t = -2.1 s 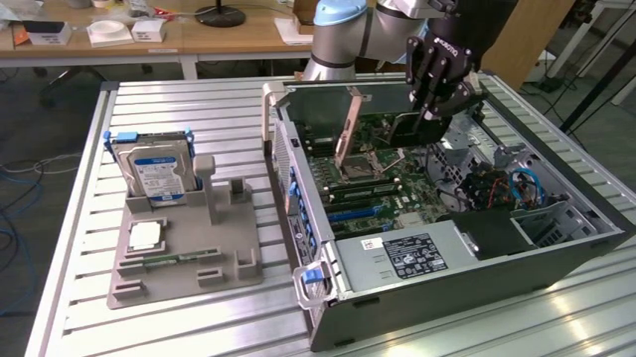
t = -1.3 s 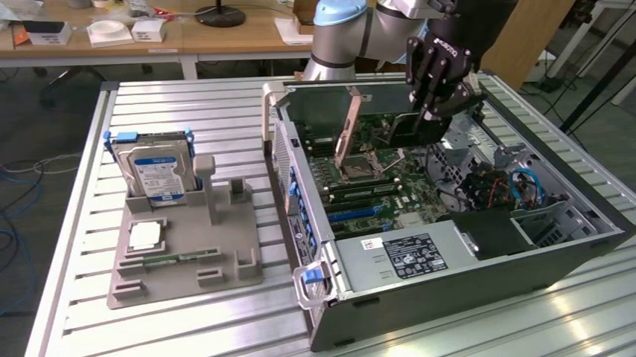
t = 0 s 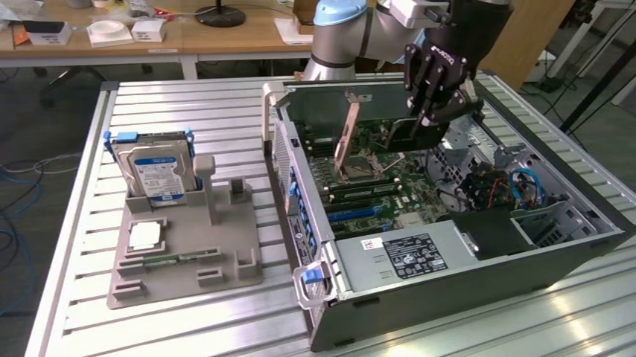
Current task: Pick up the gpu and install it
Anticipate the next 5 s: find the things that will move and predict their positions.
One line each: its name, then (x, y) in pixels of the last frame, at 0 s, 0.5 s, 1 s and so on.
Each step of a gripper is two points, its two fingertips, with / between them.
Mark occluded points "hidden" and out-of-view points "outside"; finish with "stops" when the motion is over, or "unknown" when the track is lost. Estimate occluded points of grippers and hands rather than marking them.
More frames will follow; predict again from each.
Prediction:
green graphics card with black cooler: (388, 135) (387, 137) (386, 140) (386, 142) (385, 144) (384, 146) (383, 148) (383, 150) (382, 152) stops
gripper: (409, 128)/(415, 135) (408, 130)/(414, 137) (408, 132)/(413, 139) (407, 134)/(413, 141) (406, 136)/(412, 143) (405, 138)/(411, 145) (405, 140)/(410, 148) (404, 142)/(409, 150) (403, 145)/(408, 152) stops

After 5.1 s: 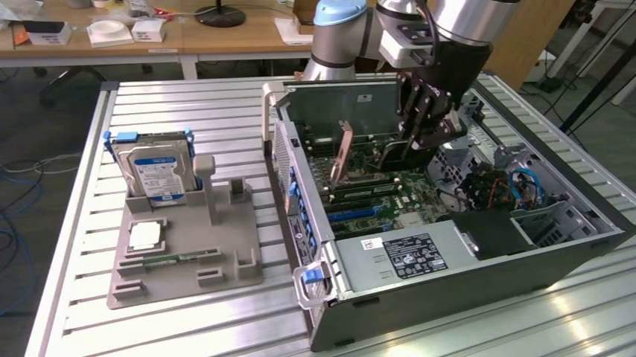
green graphics card with black cooler: (381, 157) (380, 158) (380, 159) (380, 159) (379, 162) (377, 164) (376, 166) (376, 167) stops
gripper: (401, 149)/(406, 157) (402, 150)/(407, 158) (402, 151)/(407, 159) (402, 152)/(407, 159) (401, 154)/(406, 161) (400, 156)/(405, 164) (398, 159)/(403, 166) stops

